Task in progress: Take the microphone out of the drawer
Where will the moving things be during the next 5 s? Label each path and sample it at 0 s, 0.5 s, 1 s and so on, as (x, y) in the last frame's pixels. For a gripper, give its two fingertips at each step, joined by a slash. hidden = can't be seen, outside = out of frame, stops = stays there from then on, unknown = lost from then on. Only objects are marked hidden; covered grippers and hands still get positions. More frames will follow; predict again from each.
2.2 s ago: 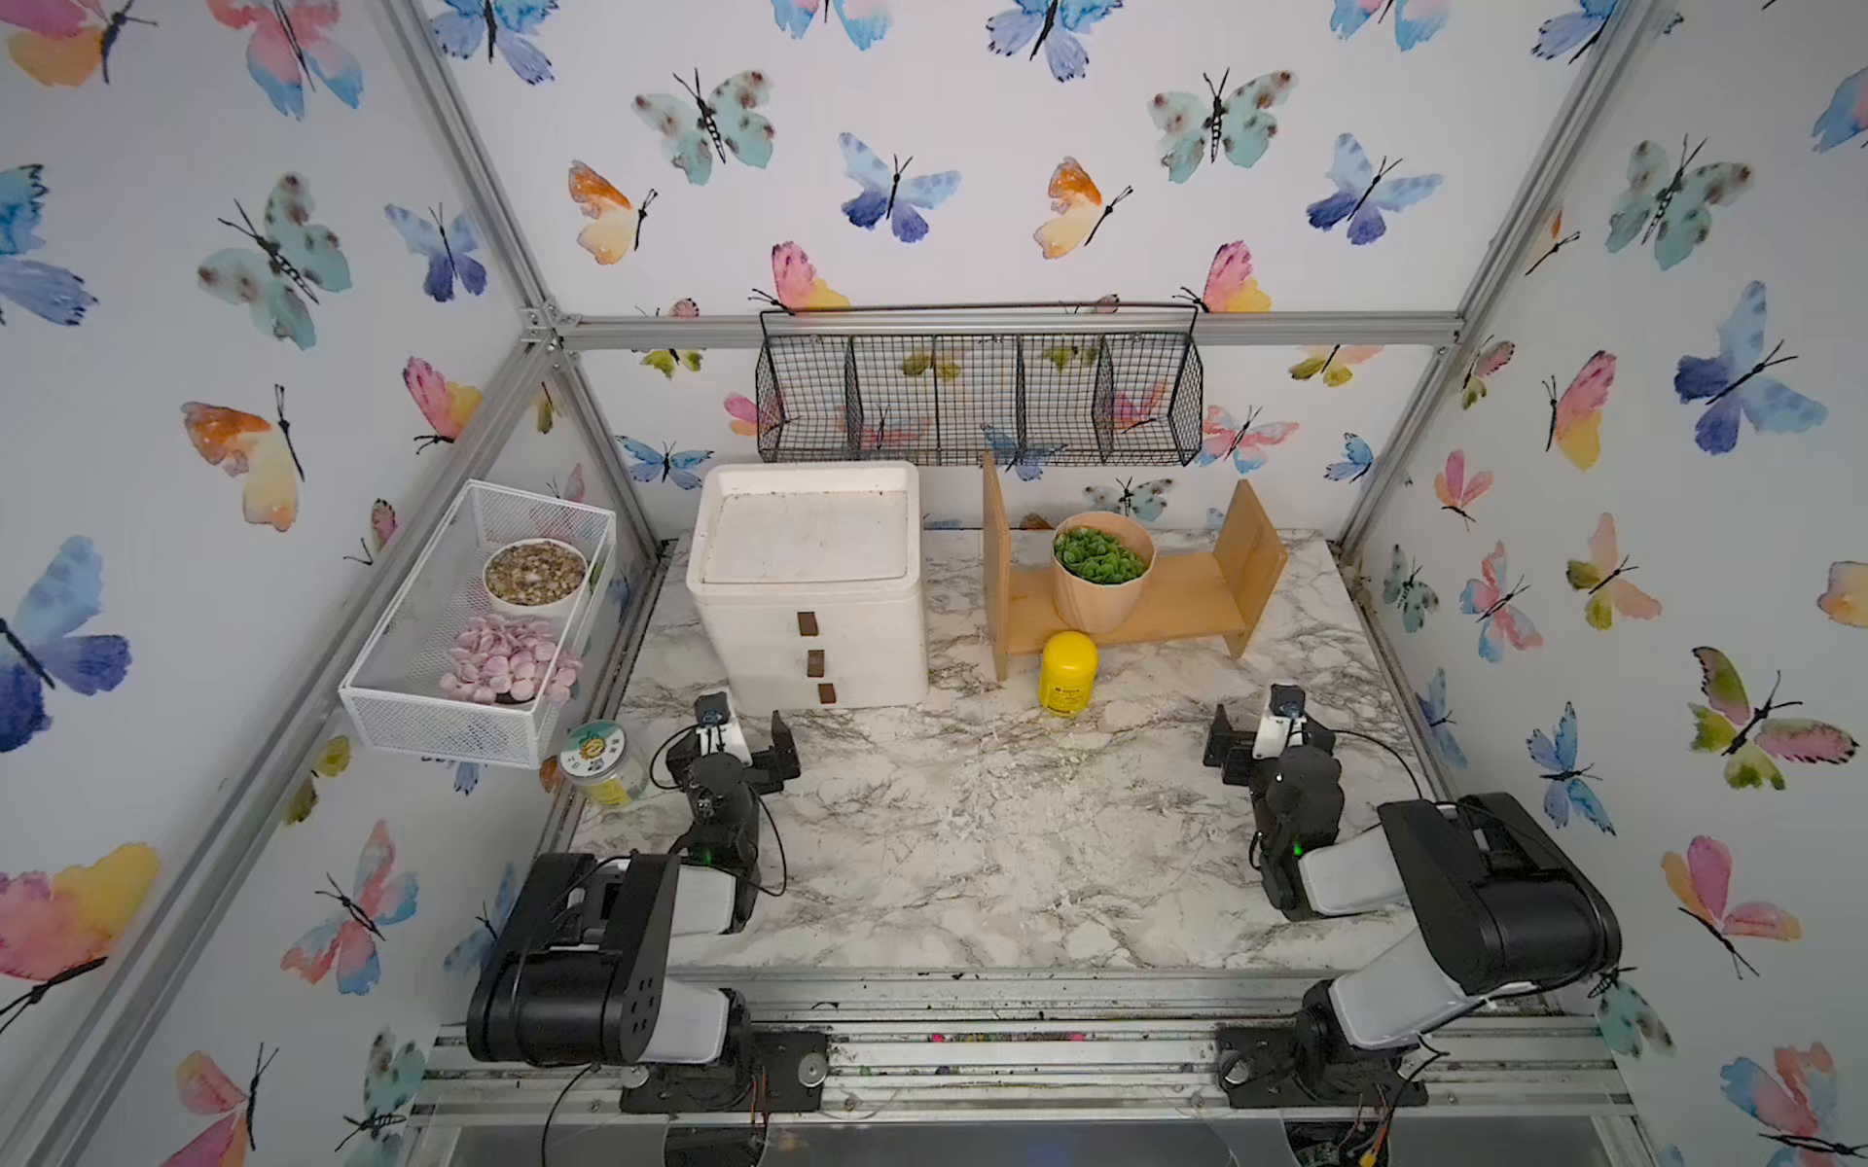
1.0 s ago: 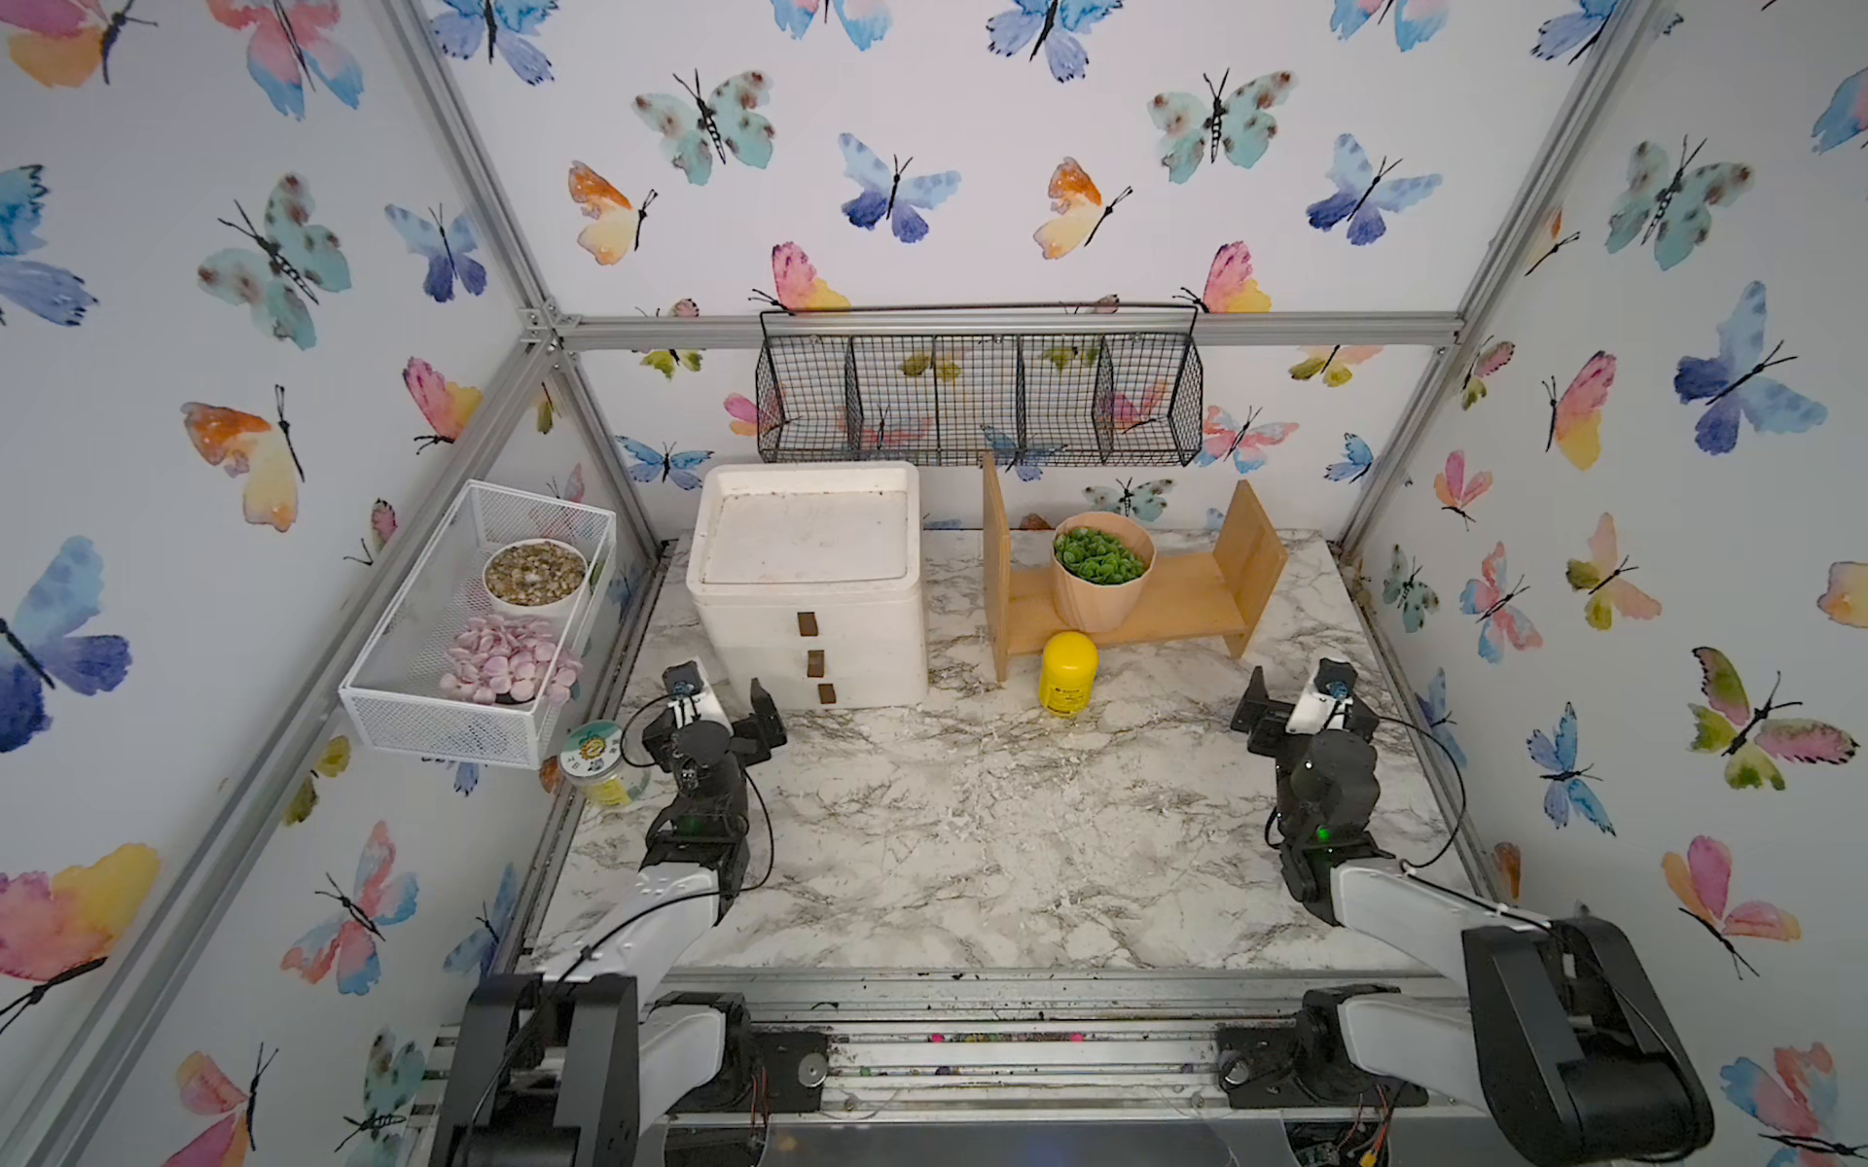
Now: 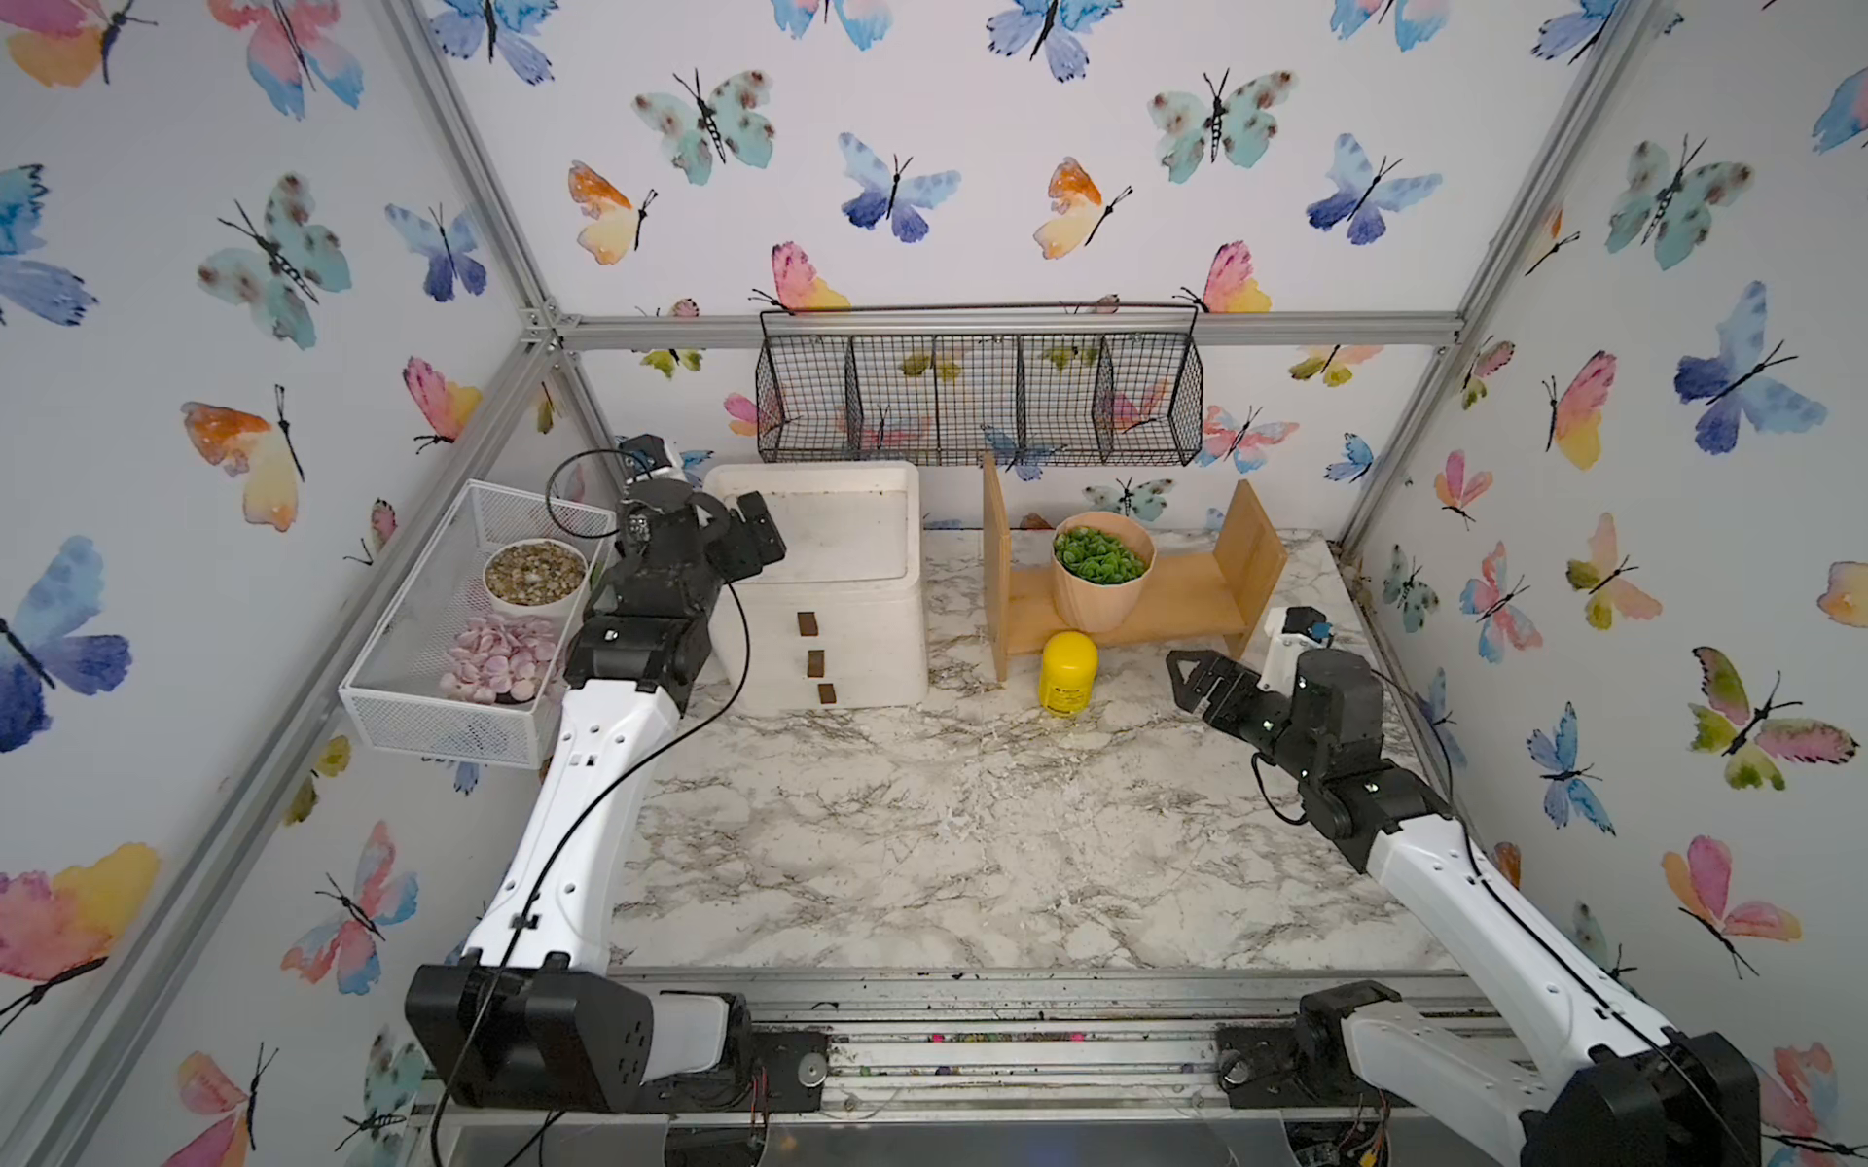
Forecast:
white drawer cabinet: (811, 583) (812, 583) (815, 583) (818, 585) (826, 596) (854, 637) (878, 675) (884, 683) (886, 683) (886, 690) (881, 711)
white drawer with brown handle: (808, 560) (809, 560) (812, 560) (815, 562) (823, 573) (851, 613) (876, 651) (882, 659) (883, 659) (886, 666) (885, 685)
left gripper: (671, 502)/(759, 490) (692, 489)/(767, 477) (686, 511)/(748, 501) (681, 531)/(733, 522) (685, 548)/(735, 539) (710, 590)/(752, 585) (736, 613)/(779, 605) (743, 551)/(790, 540) (738, 508)/(786, 494) (741, 553)/(781, 550) (762, 591)/(789, 606)
right gripper: (1167, 654)/(1226, 659) (1120, 637)/(1171, 633) (1099, 632)/(1148, 625) (1083, 627)/(1130, 619) (1082, 627)/(1129, 619) (1077, 633)/(1122, 625) (1077, 656)/(1119, 651) (1060, 693)/(1099, 684) (1030, 717)/(1066, 704) (1007, 714)/(1038, 699) (994, 706)/(1023, 691)

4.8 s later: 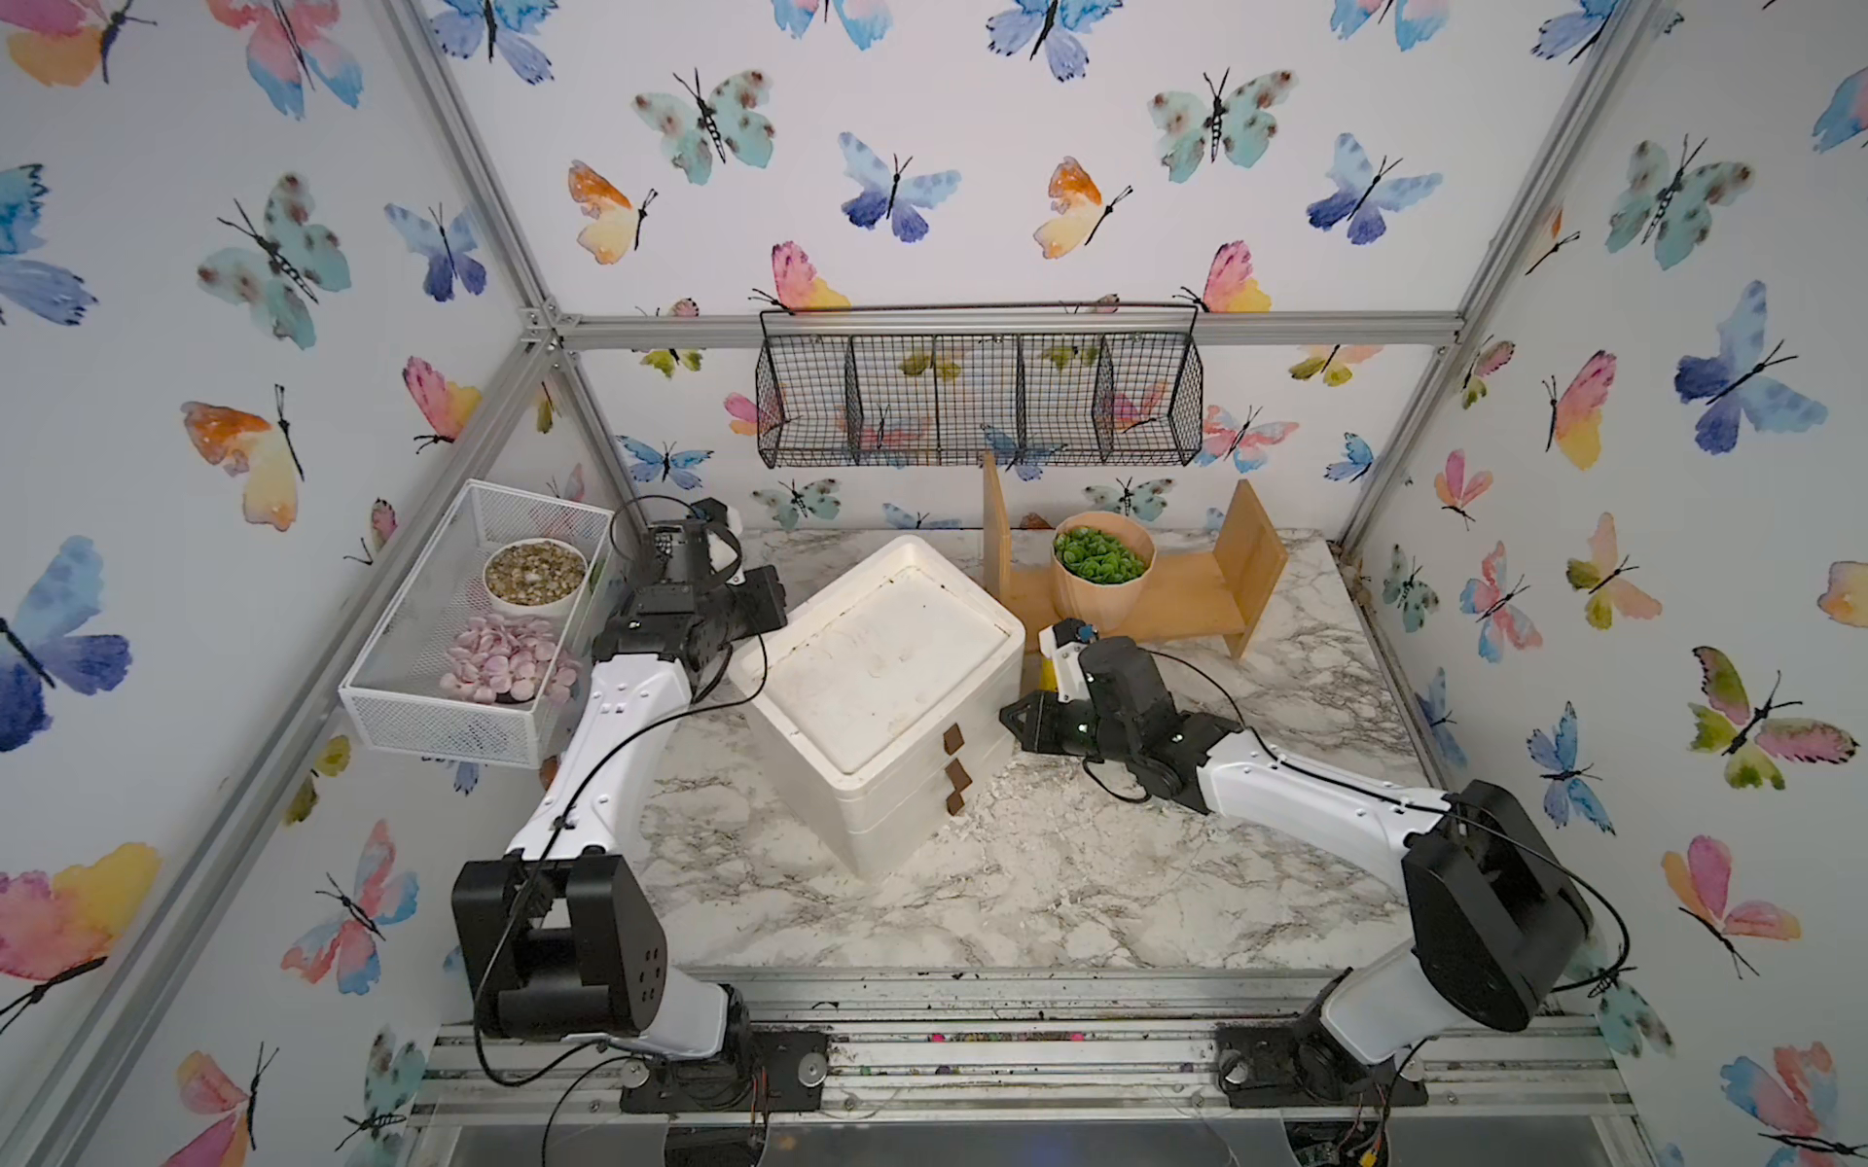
white drawer with brown handle: (887, 677) (882, 697) (884, 699) (884, 700) (884, 698) (886, 695) (886, 693) (884, 691) (929, 694) (984, 694) (1016, 694)
purple toy microphone: hidden hidden hidden hidden hidden hidden hidden hidden (972, 697) (1000, 700) (1020, 700)
left gripper: (753, 581)/(779, 592) (776, 607)/(803, 627) (787, 605)/(816, 623) (802, 617)/(831, 635) (794, 634)/(821, 647) stops
right gripper: (998, 712)/(1027, 697) (986, 697)/(1016, 683) (993, 726)/(1020, 713) (979, 730)/(998, 718) (978, 727)/(991, 713) (978, 721)/(988, 706) (976, 709)/(983, 700) (975, 703)/(981, 697) (1017, 701)/(1023, 695) (1065, 696)/(1071, 690) (1090, 694)/(1096, 686)

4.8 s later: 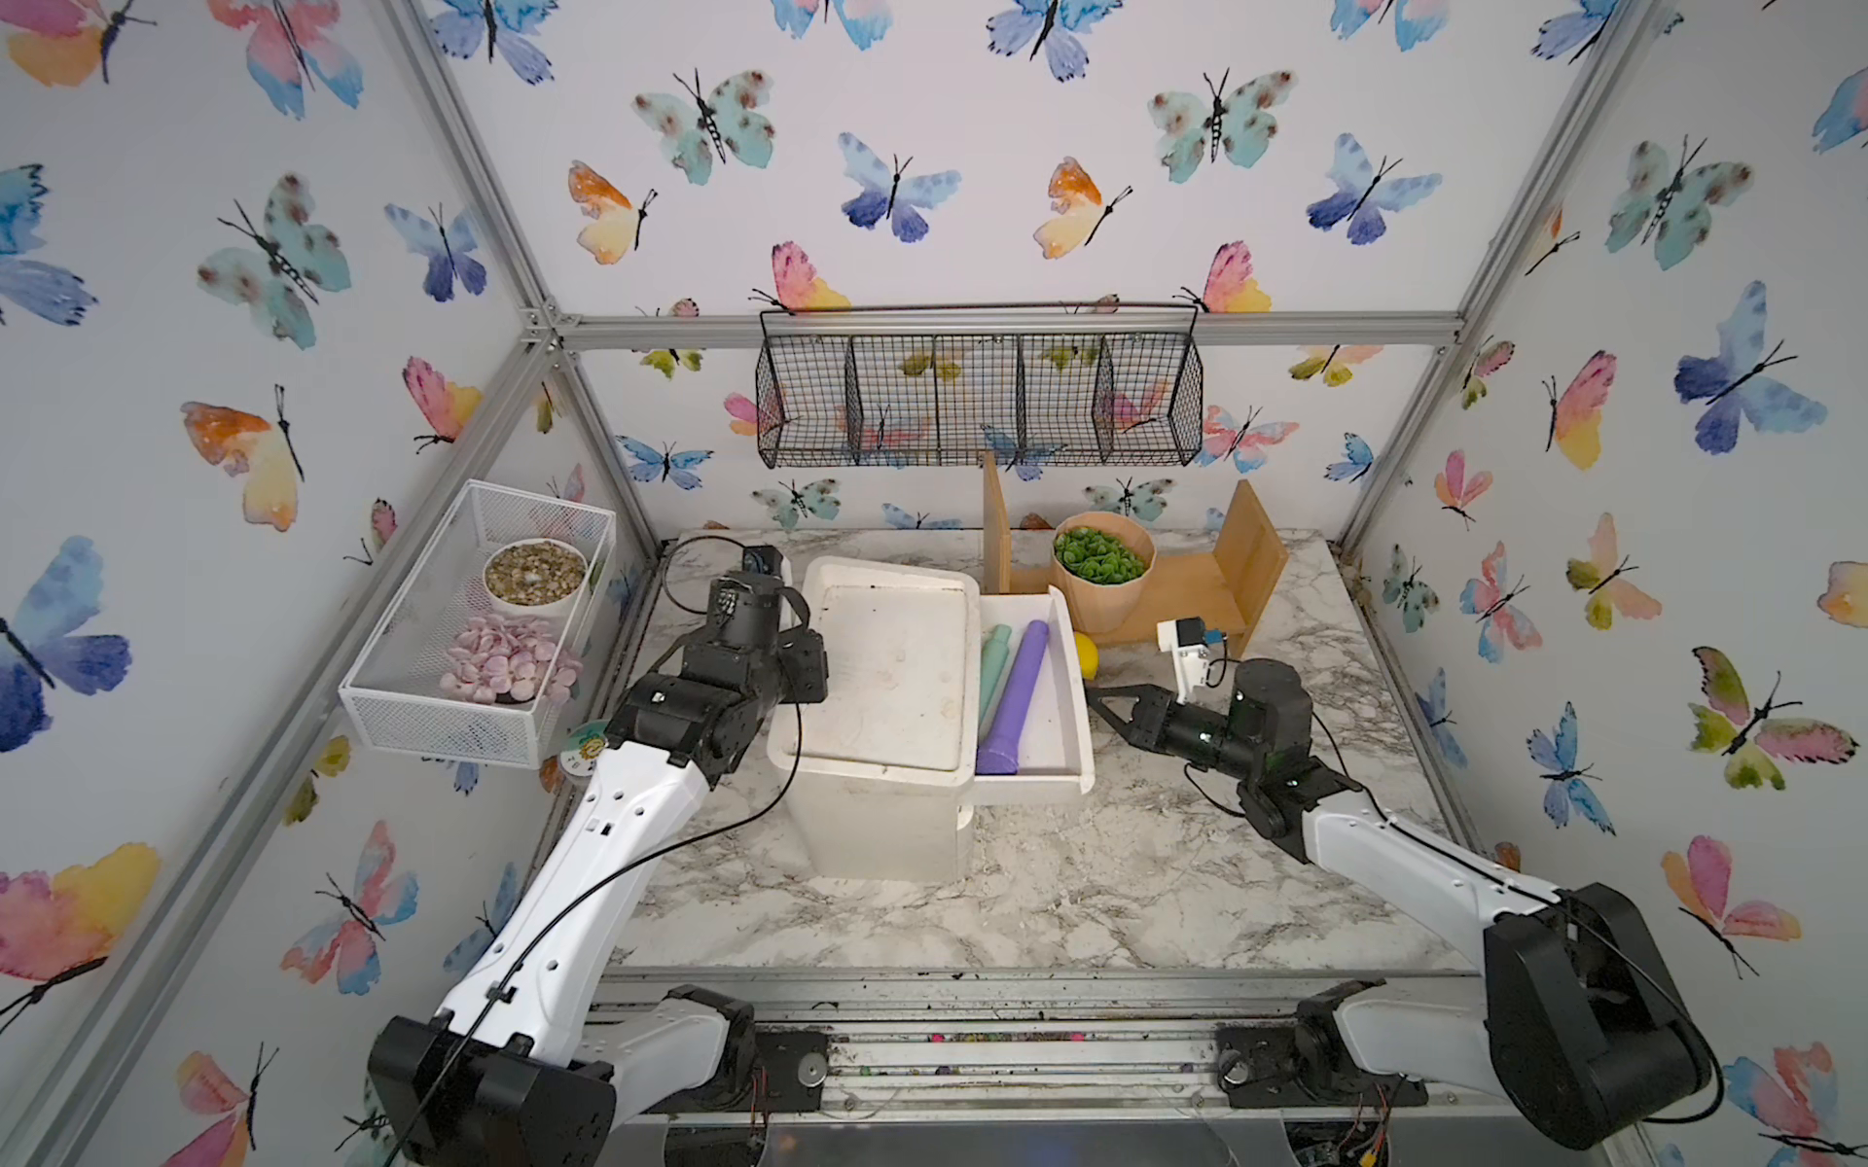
purple toy microphone: (1016, 700) (1027, 700) (1030, 700) (1030, 700) (1030, 700) (1026, 696) (1022, 690) (1020, 684) (1020, 669) (1029, 617) (1075, 565)
right gripper: (1083, 694)/(1089, 689) (1100, 694)/(1106, 683) (1130, 680)/(1150, 668) (1123, 593)/(1153, 578) (1034, 641)/(1065, 621) (1011, 683)/(1043, 665) (998, 696)/(1035, 683) (998, 694)/(1032, 684) (1003, 681)/(1033, 672) (1012, 629)/(1044, 621) (1056, 598)/(1090, 592)

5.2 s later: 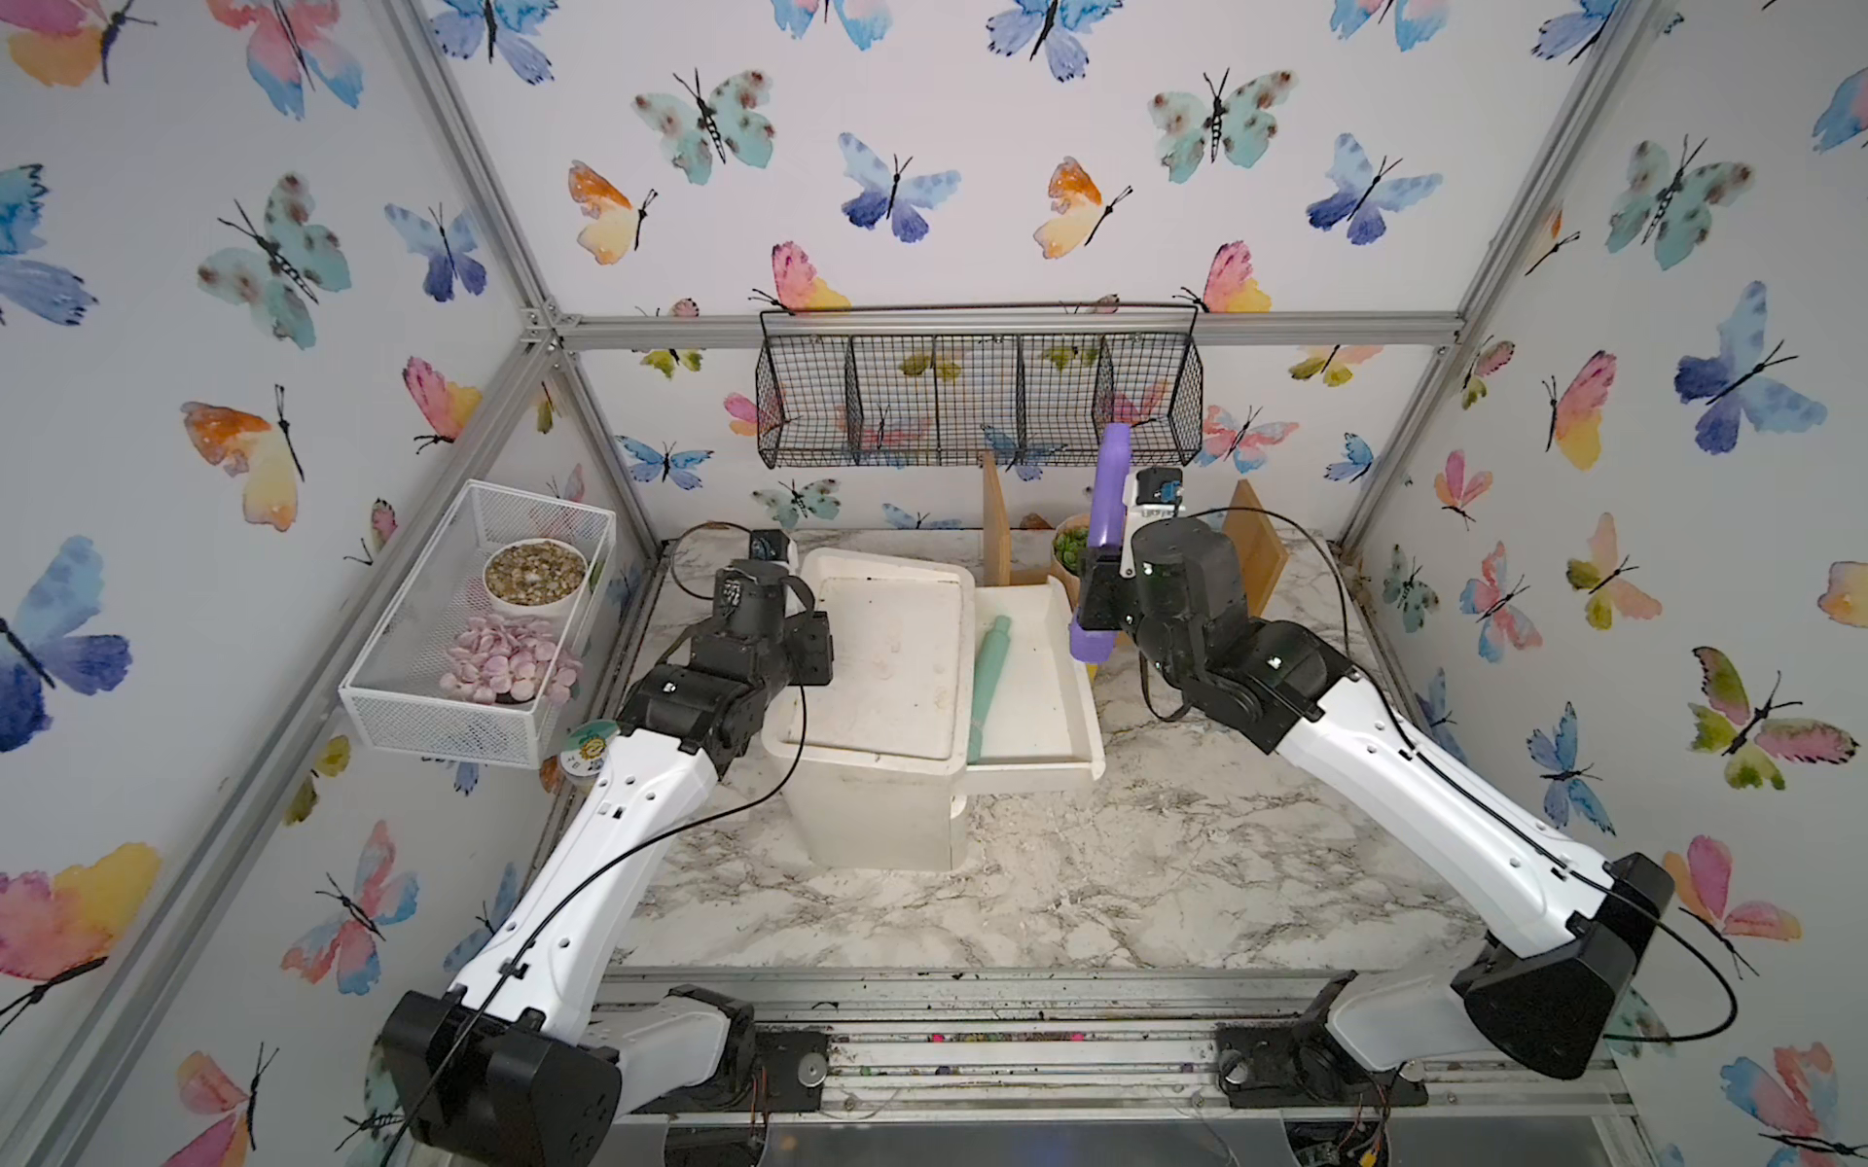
purple toy microphone: (1103, 546) (1211, 586) (1190, 670) (1170, 728) stops
left gripper: (800, 619)/(829, 630) (803, 598)/(832, 604) (794, 594)/(828, 591) (788, 593)/(823, 587) (788, 599)/(823, 593) (788, 600)/(823, 595) (795, 592)/(827, 590) (800, 594)/(829, 597) (797, 608)/(827, 614) (796, 620)/(824, 628) (800, 623)/(827, 634)
right gripper: (1083, 589)/(1118, 583) (1188, 616)/(1223, 613) (1173, 682)/(1204, 679) (1155, 727)/(1184, 724) (1146, 728)/(1179, 723) (1145, 710)/(1179, 701) (1167, 624)/(1200, 611) (1116, 559)/(1149, 544) (1029, 579)/(1061, 564) (988, 644)/(1019, 628) (977, 669)/(1007, 655)

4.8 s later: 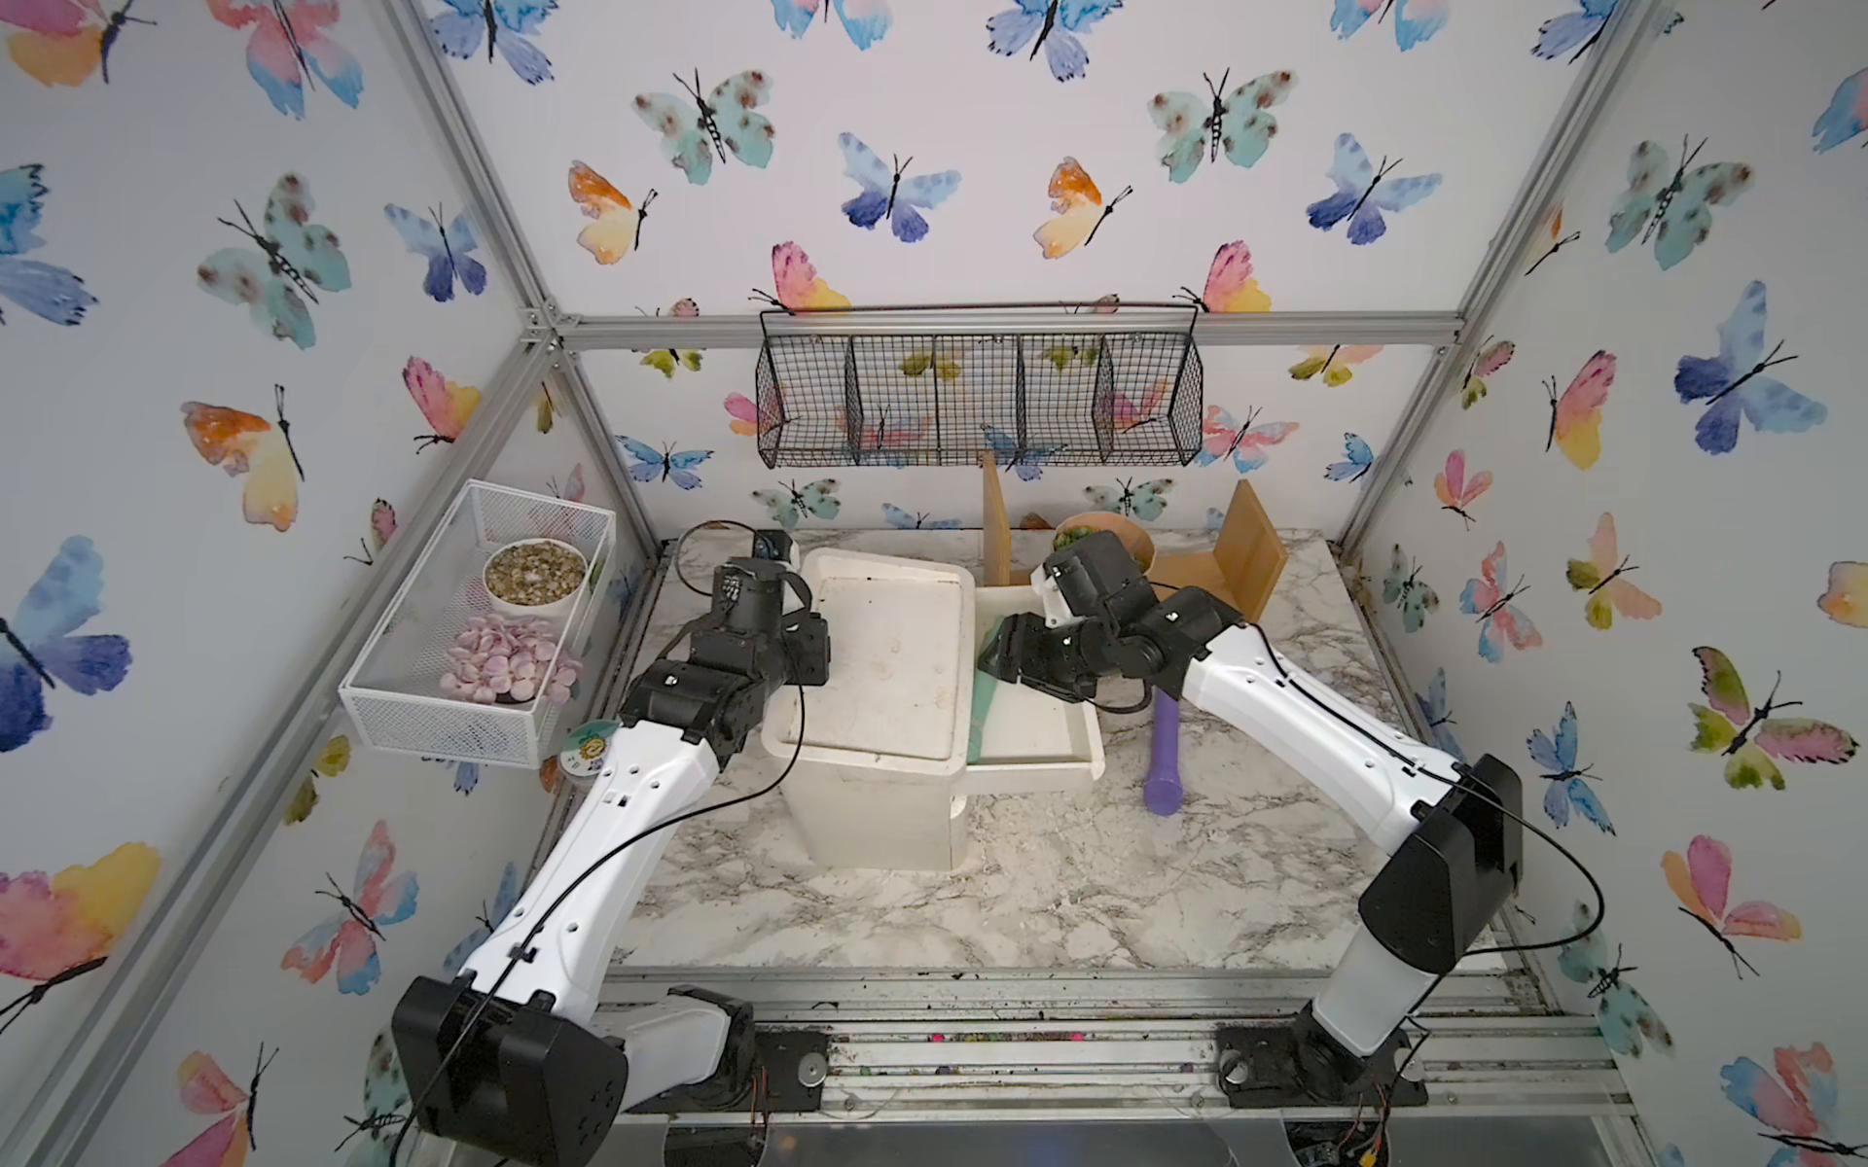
mint green toy microphone: (984, 694) (984, 694) (984, 694) (984, 694) (991, 685) (1012, 654) (1075, 618) (1151, 581) (1202, 618) (1232, 700) (1214, 720)
right gripper: (978, 665)/(1007, 651) (975, 674)/(1007, 662) (975, 668)/(1007, 659) (977, 668)/(1005, 662) (980, 659)/(1009, 653) (1003, 621)/(1034, 618) (1062, 595)/(1095, 593) (1133, 574)/(1168, 574) (1186, 610)/(1218, 610) (1217, 677)/(1246, 677) (1199, 691)/(1228, 691)

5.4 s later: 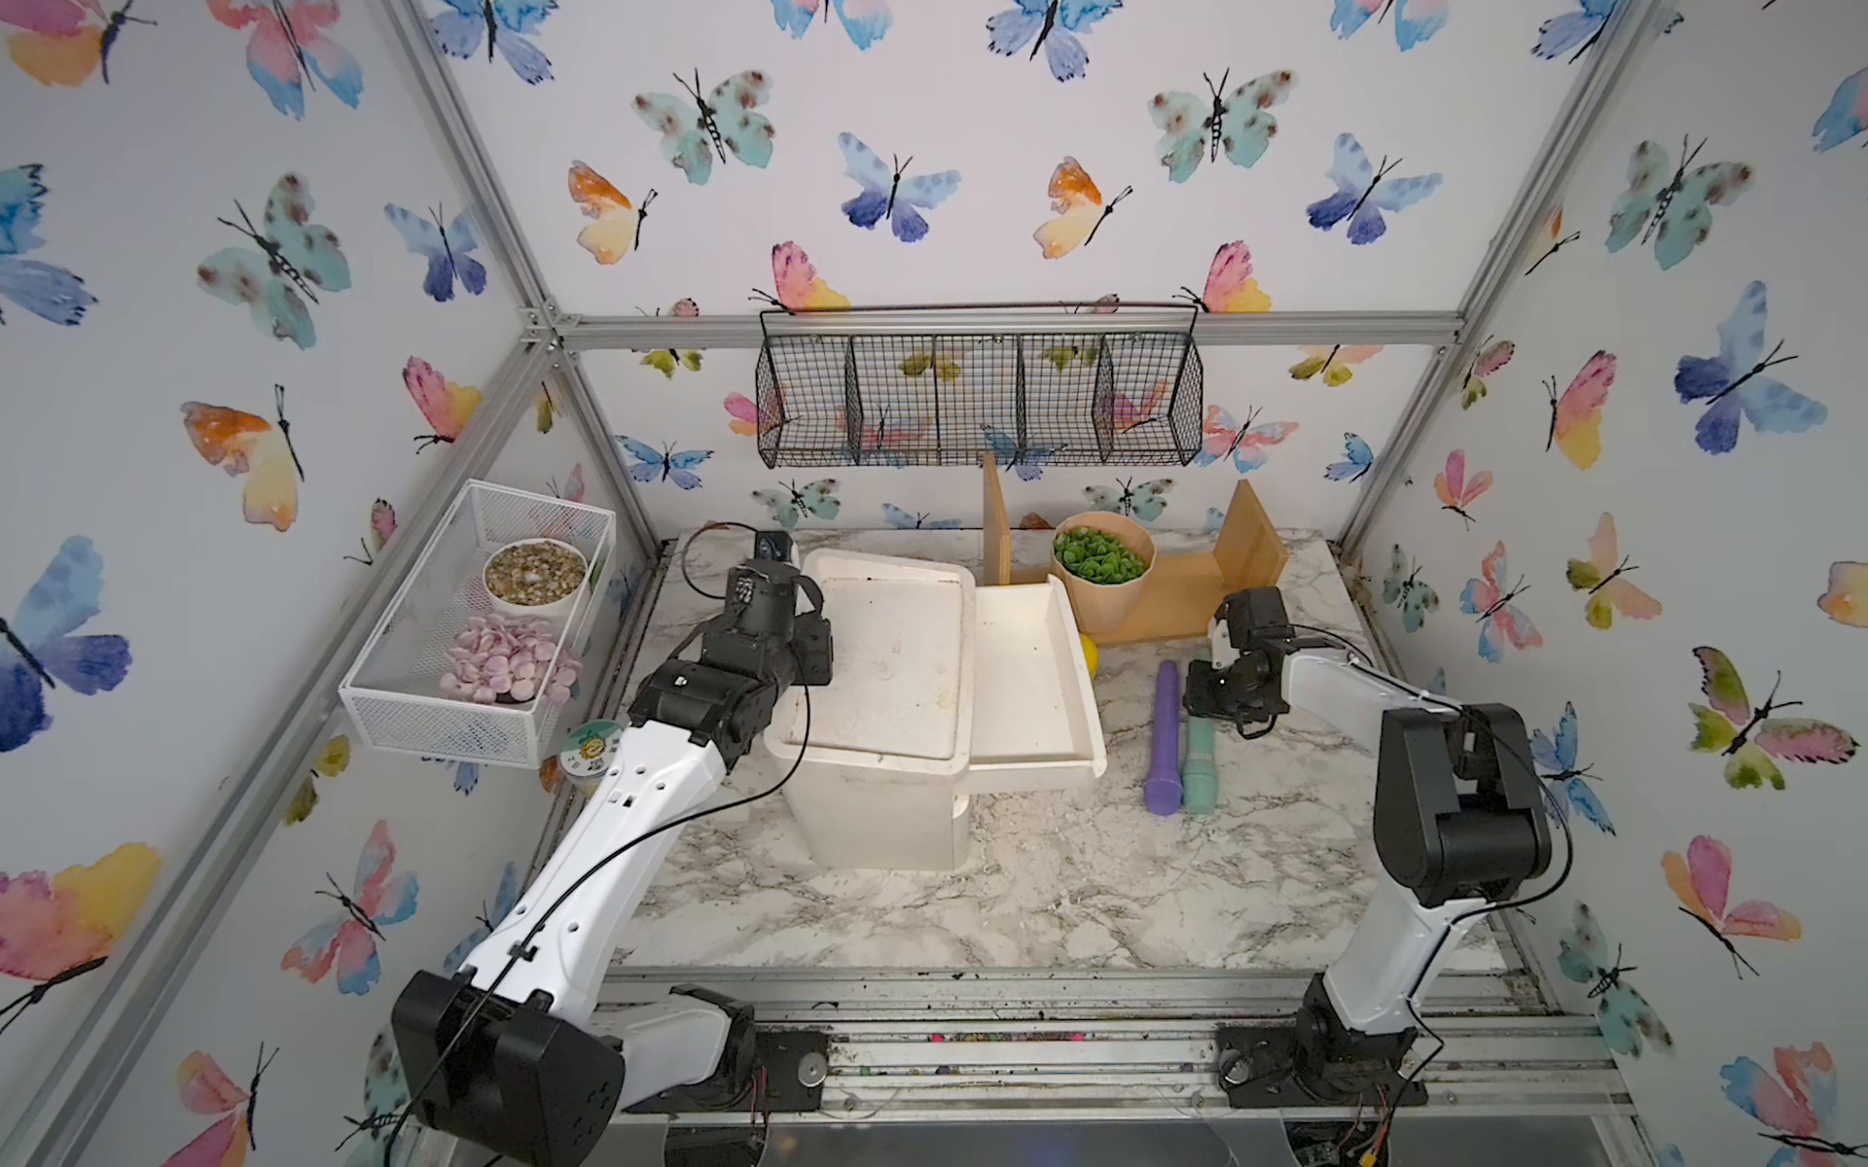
white drawer with brown handle: (1019, 683) (1019, 683) (1019, 683) (1019, 683) (1019, 683) (1017, 683) (1009, 683) (956, 683) (921, 683) (890, 683) (884, 683)
right gripper: (1185, 703)/(1214, 703) (1182, 706)/(1217, 706) (1168, 684)/(1199, 682) (1151, 656)/(1172, 651) (1134, 647)/(1146, 641) (1115, 664)/(1120, 658) (1083, 670)/(1089, 664) (1038, 681)/(1044, 675) (1007, 683)/(1013, 677) (979, 683)/(984, 677) (975, 683)/(981, 677)

